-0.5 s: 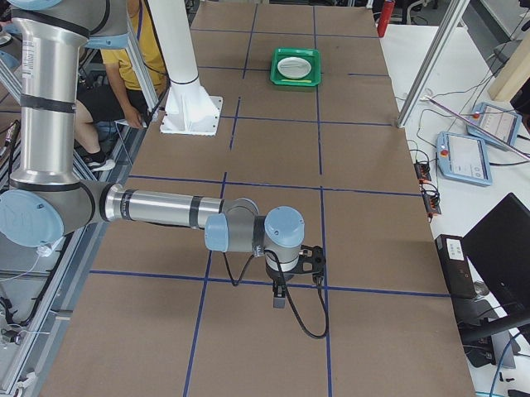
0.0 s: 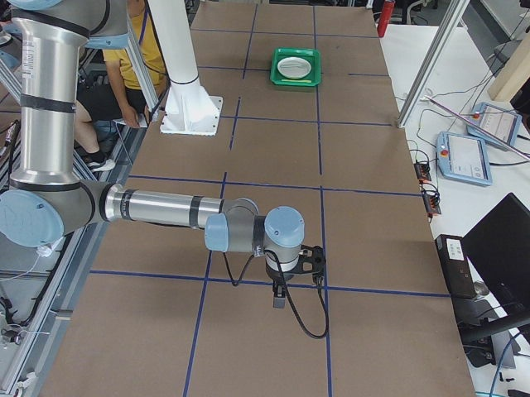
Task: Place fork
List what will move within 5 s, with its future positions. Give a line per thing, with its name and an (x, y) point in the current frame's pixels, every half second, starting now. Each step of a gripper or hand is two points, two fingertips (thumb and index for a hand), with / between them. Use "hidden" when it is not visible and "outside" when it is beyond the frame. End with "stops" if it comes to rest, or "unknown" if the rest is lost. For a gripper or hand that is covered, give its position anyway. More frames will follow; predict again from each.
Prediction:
right gripper: outside outside (303, 26)/(303, 24) (300, 38)/(300, 36) (295, 53)/(295, 50) (291, 66)/(291, 64) (291, 68)/(291, 65) (290, 68)/(290, 66) stops
human hand on the left: (138, 121)/(137, 128) (139, 121)/(137, 128) (139, 121)/(138, 128) (139, 121)/(138, 128) (138, 121)/(137, 128) (137, 121)/(137, 128) (136, 121)/(135, 128) (135, 120)/(134, 127) (127, 105)/(125, 111) (118, 88)/(115, 93) (114, 77)/(111, 81)

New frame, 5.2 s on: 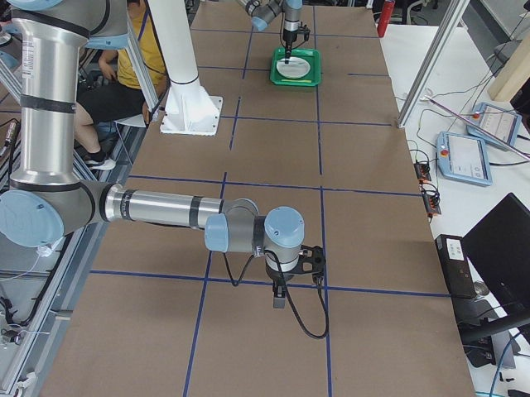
pale plastic fork: (290, 63) (297, 50) (298, 50) (298, 52) stops
right gripper: (287, 64)/(287, 62) (295, 51)/(295, 49) (295, 51)/(295, 49) (295, 52)/(295, 50) (296, 51)/(296, 49) (300, 37)/(300, 35) (304, 26)/(304, 24) outside outside outside outside
human hand on the left: (116, 76)/(113, 80) (114, 78)/(110, 83) (113, 75)/(109, 81) (113, 71)/(108, 77) (112, 69)/(108, 74) outside outside outside outside outside (129, 99)/(126, 107)

